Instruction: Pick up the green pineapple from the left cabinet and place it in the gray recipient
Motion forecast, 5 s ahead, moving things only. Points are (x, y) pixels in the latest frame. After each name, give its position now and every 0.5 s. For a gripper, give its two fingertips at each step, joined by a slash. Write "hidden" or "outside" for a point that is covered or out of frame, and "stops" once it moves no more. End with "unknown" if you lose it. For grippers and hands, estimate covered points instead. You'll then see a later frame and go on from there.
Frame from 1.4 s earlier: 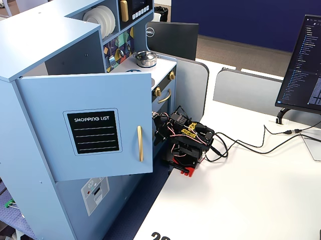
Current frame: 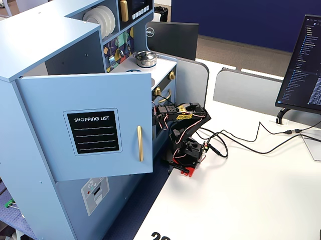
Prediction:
black robot gripper: (131, 130)/(134, 124) (120, 131)/(123, 121) (114, 135)/(116, 123) (108, 136)/(109, 128) (108, 133)/(108, 127) (122, 110)/(124, 105) (124, 88)/(128, 83) (118, 83)/(124, 77) (123, 92)/(131, 85) (136, 115)/(141, 109) (142, 141)/(144, 138)

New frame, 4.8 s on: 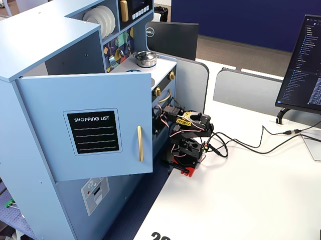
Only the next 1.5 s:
black robot gripper: (141, 140)/(143, 136) (143, 142)/(145, 140) (145, 145)/(147, 143) (147, 147)/(148, 145)

